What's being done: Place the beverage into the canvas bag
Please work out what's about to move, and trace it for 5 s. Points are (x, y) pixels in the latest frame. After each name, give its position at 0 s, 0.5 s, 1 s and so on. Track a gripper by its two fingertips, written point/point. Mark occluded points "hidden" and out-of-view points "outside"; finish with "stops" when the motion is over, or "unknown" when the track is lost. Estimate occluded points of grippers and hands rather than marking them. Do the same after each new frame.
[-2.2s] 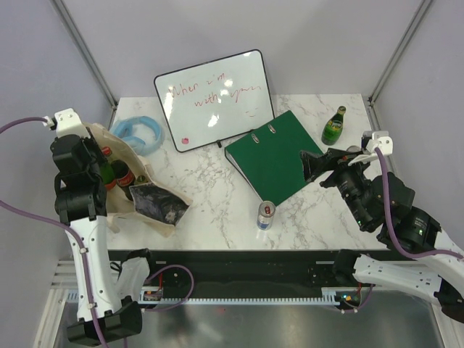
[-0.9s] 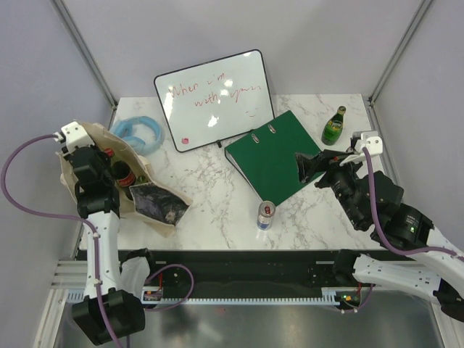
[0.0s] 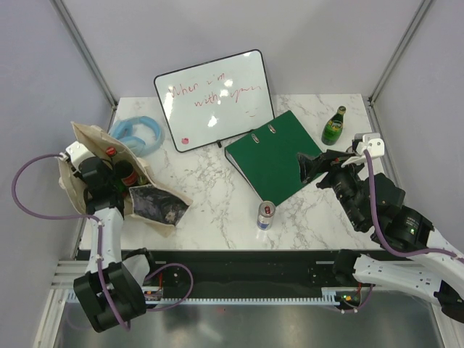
green glass bottle: (334, 128) (334, 128) (334, 128) (334, 128) (334, 128) (334, 128) (334, 128) (334, 128) (319, 124) (287, 121) (240, 180)
robot's left gripper: (92, 171)/(99, 166) (80, 169)/(92, 157) (64, 148)/(82, 133) (92, 122)/(121, 114) (165, 131)/(188, 141) (191, 151)/(208, 164) (192, 151)/(208, 169) (193, 153)/(209, 171) (193, 153)/(208, 171) (189, 150)/(206, 166) (178, 148)/(198, 163)
robot's right gripper: (298, 153)/(325, 149) (298, 153)/(326, 150) (292, 154)/(319, 151) (268, 149)/(295, 145) (310, 120)/(334, 125) (331, 115)/(352, 122) (331, 116)/(350, 121) (339, 112)/(346, 113) (332, 111)/(340, 112) (283, 101)/(291, 99) (233, 164)/(240, 160)

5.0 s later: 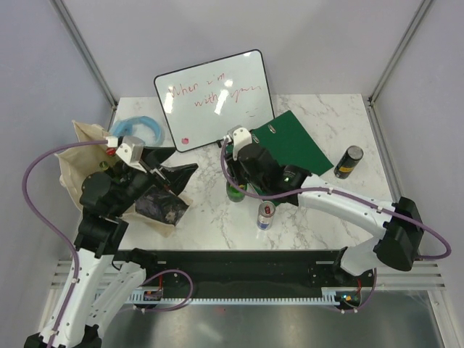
green glass bottle: (236, 186) (225, 201) (222, 207) (221, 207) (221, 207) (221, 207) (222, 207) (221, 207) (213, 189) (174, 165) (120, 141)
robot's left gripper: (177, 148)/(197, 163) (173, 148)/(194, 161) (175, 151)/(195, 162) (197, 167)/(216, 177) (210, 187)/(226, 195) (217, 190)/(225, 193) (216, 191)/(228, 195) (219, 192)/(225, 194) (210, 183)/(218, 187) (168, 124)/(178, 126) (110, 112)/(123, 113)
robot's right gripper: (231, 168)/(238, 163) (218, 188)/(224, 183) (212, 196)/(224, 187) (239, 164)/(261, 154) (262, 163)/(284, 155) (268, 164)/(290, 156) (267, 163)/(289, 156) (266, 163)/(289, 156) (267, 163)/(289, 156) (270, 162)/(292, 156) (275, 163)/(297, 156)

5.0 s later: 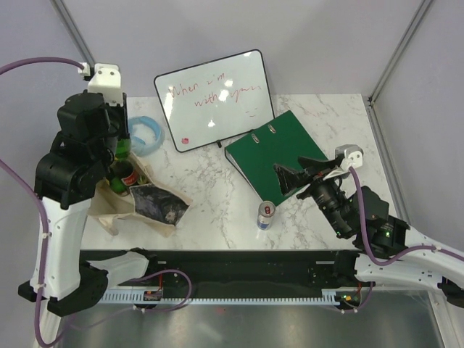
green glass bottle: (119, 141) (120, 159) (125, 176) (126, 183) (127, 186) hidden hidden hidden (131, 191) hidden hidden
robot's left gripper: (109, 111)/(121, 112) (107, 134)/(119, 135) (114, 153)/(124, 152) (118, 162)/(128, 161) (116, 174)/(125, 171) (115, 182)/(123, 178) (109, 178)/(122, 171) (101, 166)/(116, 158) (98, 143)/(126, 133) (170, 137)/(197, 145) (231, 184)/(248, 204)
robot's right gripper: (275, 164)/(297, 156) (274, 164)/(297, 157) (275, 164)/(297, 157) (275, 164)/(297, 157) (276, 164)/(299, 157) (277, 167)/(300, 159) (275, 167)/(298, 160) (268, 170)/(291, 163) (266, 157)/(291, 155) (333, 150)/(354, 162) (342, 151)/(363, 164)

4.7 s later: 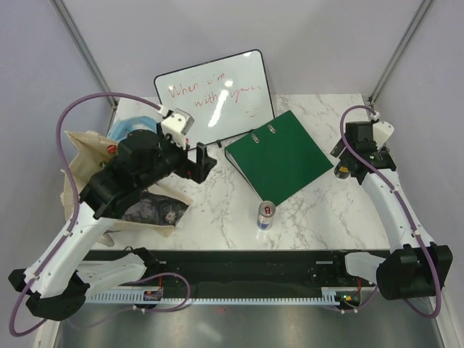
robot's left gripper: (192, 147)/(216, 161) (246, 198)/(261, 220) (260, 206)/(275, 227) (265, 208)/(274, 220) (255, 198)/(264, 211) (173, 119)/(192, 126) (122, 121)/(143, 123) (86, 123)/(109, 121) (75, 142)/(94, 135) (81, 142)/(99, 135) (83, 147)/(99, 139)
robot's right gripper: (342, 153)/(362, 166) (343, 149)/(365, 162) (343, 145)/(365, 158) (342, 143)/(363, 155) (334, 143)/(355, 154) (321, 143)/(341, 152) (305, 147)/(324, 154) (299, 150)/(318, 155) stops

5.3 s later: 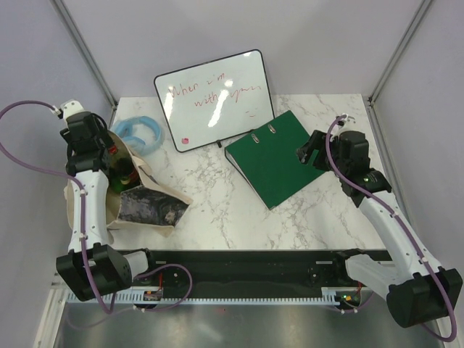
canvas bag: (122, 187) (122, 187) (122, 187) (121, 186) (122, 181) (123, 180) (125, 176) stops
robot's left gripper: (85, 146)/(100, 137) (85, 147)/(99, 137) (74, 146)/(90, 136) (95, 170)/(111, 161) (121, 175)/(136, 168) (121, 180)/(136, 173) (127, 178)/(142, 172) (126, 180)/(141, 173) (124, 183)/(139, 175) stops
robot's right gripper: (298, 151)/(318, 156) (296, 153)/(316, 157) (296, 153)/(316, 157) (297, 154)/(316, 158) (298, 153)/(318, 157) (296, 155)/(316, 158) (273, 164)/(291, 163) (247, 174)/(265, 169) (201, 186)/(217, 173) (169, 194)/(182, 176) (160, 183)/(163, 179)

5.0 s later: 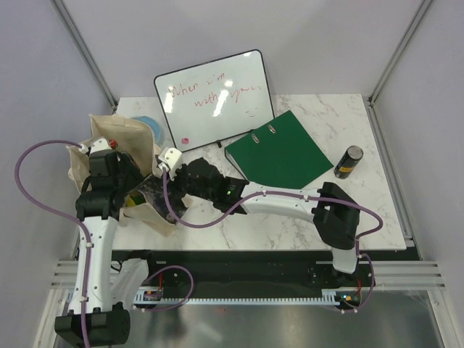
black and yellow can: (348, 162) (348, 162) (348, 162) (348, 162) (348, 162) (348, 162) (317, 173) (275, 187) (234, 201) (225, 207) (224, 207)
robot's left gripper: (121, 183)/(138, 173) (117, 175)/(136, 164) (107, 157)/(128, 148) (134, 138)/(162, 137) (181, 146)/(203, 160) (183, 145)/(203, 162) (174, 147)/(196, 163) (166, 148)/(189, 159) (156, 153)/(180, 161) (152, 153)/(178, 161) (191, 171)/(212, 181)
robot's right gripper: (161, 182)/(162, 179) (160, 180)/(160, 180) (161, 179)/(163, 178) (202, 171)/(224, 161) (335, 139)/(359, 152) (347, 147)/(368, 161) (345, 152)/(360, 160) (278, 157)/(294, 155) (226, 199)/(240, 190) (214, 199)/(232, 186) (284, 147)/(308, 149)

